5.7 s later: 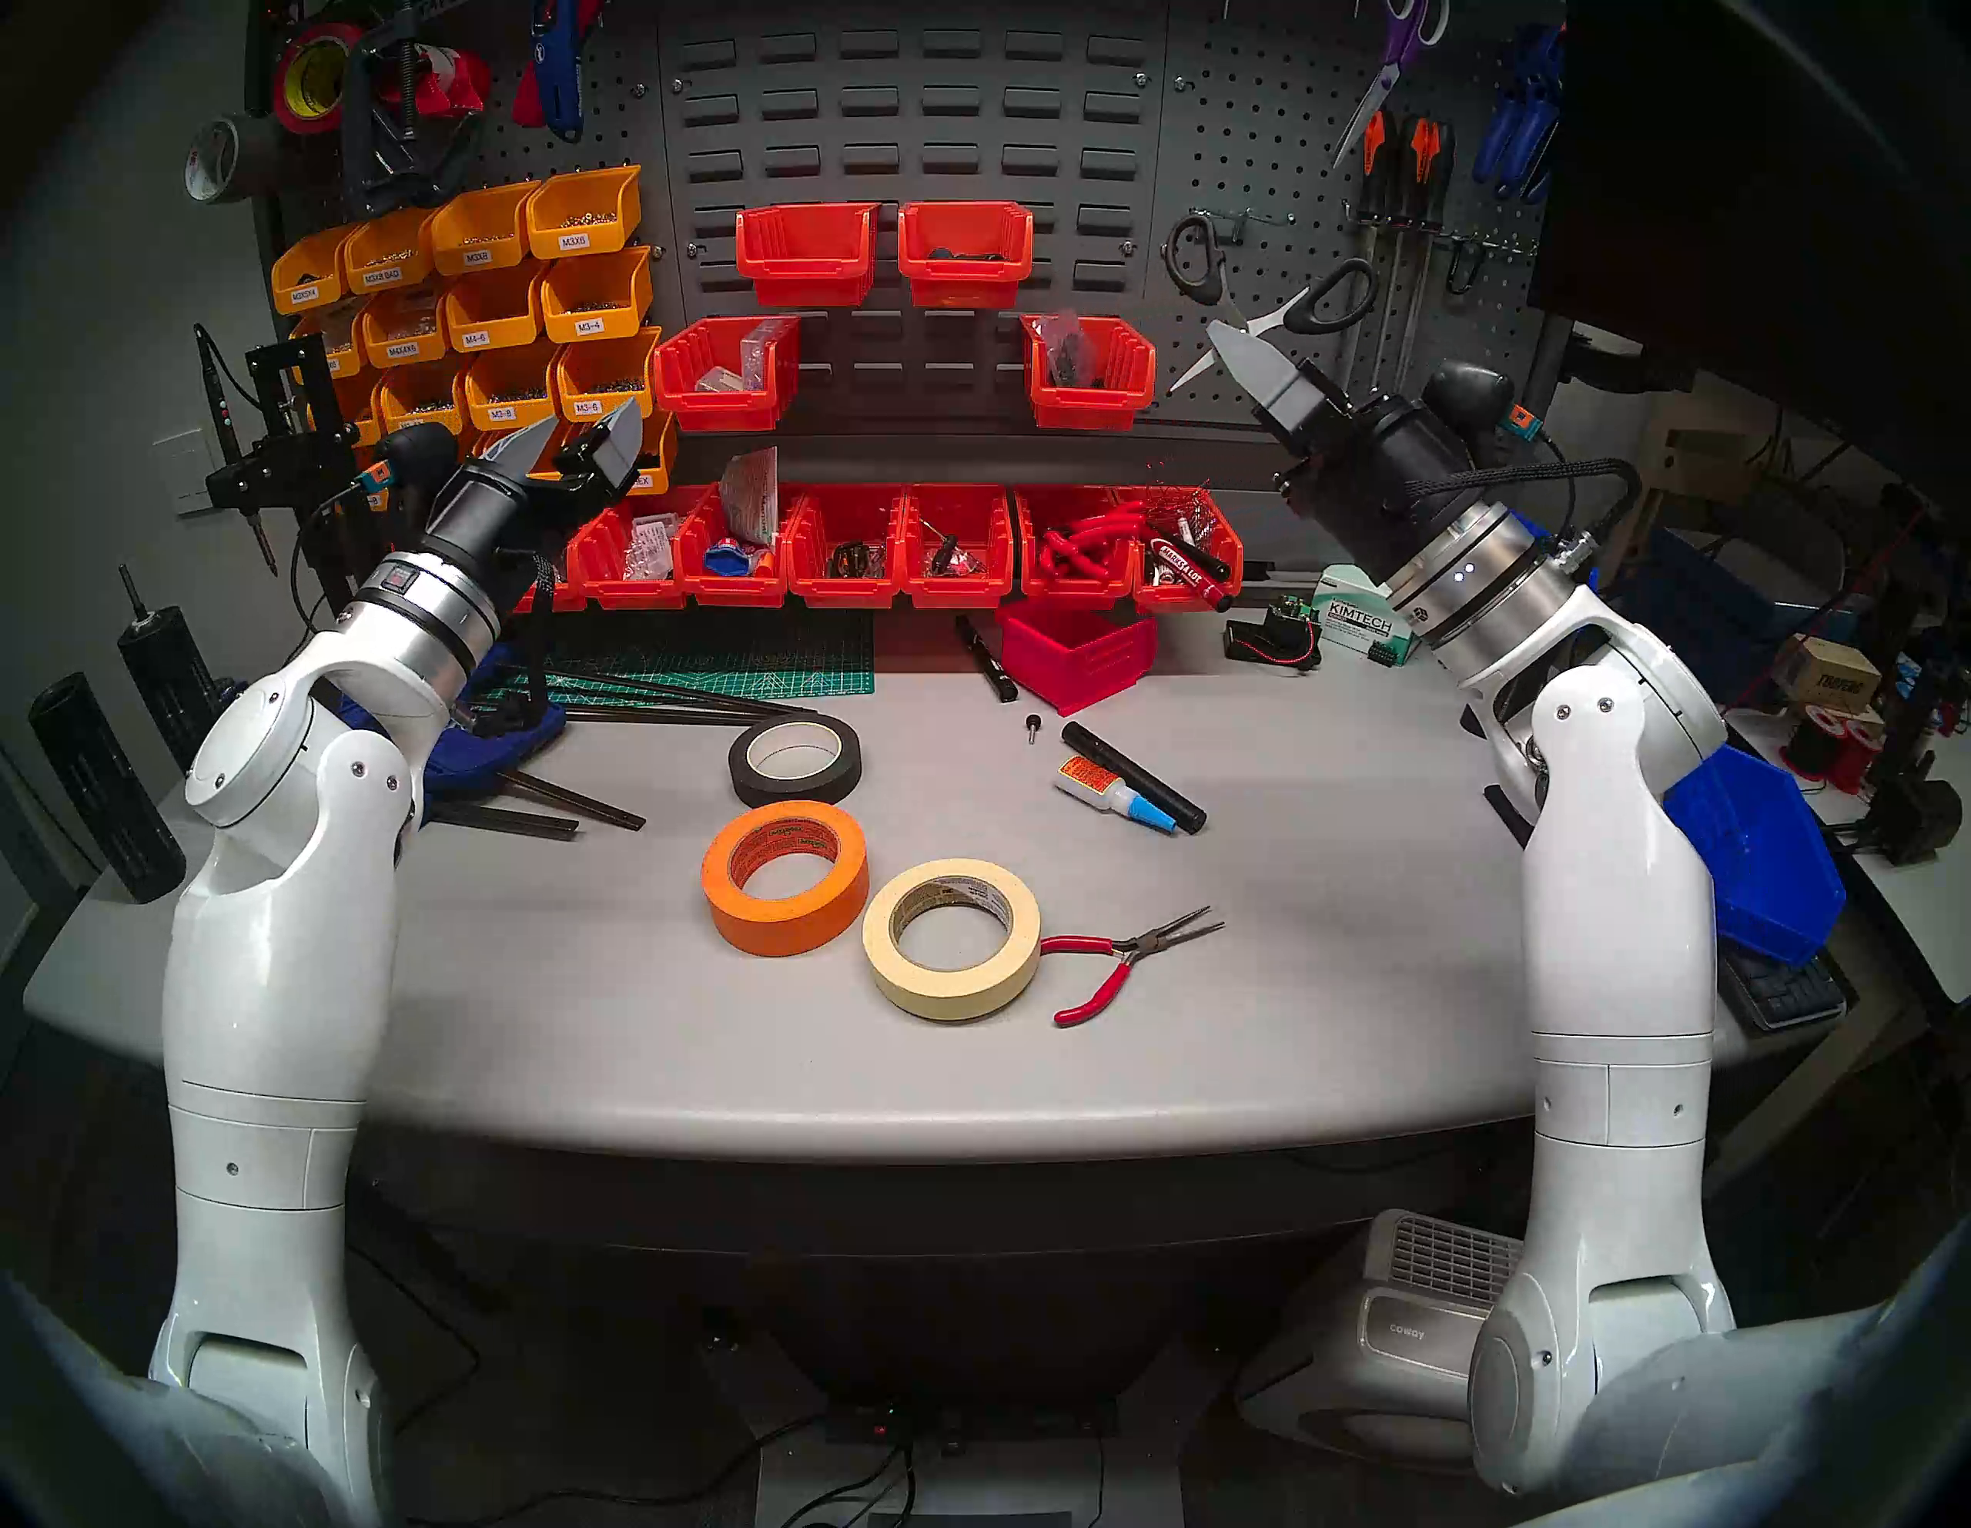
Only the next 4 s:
black-handled scissors: (1266, 311) (1297, 289) (1326, 268) (1322, 250) (1306, 259) (1281, 259) (1268, 256) stops
robot's left gripper: (518, 449)/(598, 434) (507, 507)/(587, 482) (497, 533)/(574, 501) (497, 546)/(574, 512) (498, 545)/(575, 511) (499, 542)/(577, 509) (486, 546)/(565, 511) stops
robot's right gripper: (1259, 374)/(1258, 373) (1305, 367)/(1305, 366) (1329, 325)/(1329, 323) (1317, 298)/(1317, 296) (1304, 284)/(1304, 282) (1274, 281)/(1274, 279) (1259, 282)/(1259, 280) (1258, 271)/(1258, 269) (1240, 277)/(1240, 275)

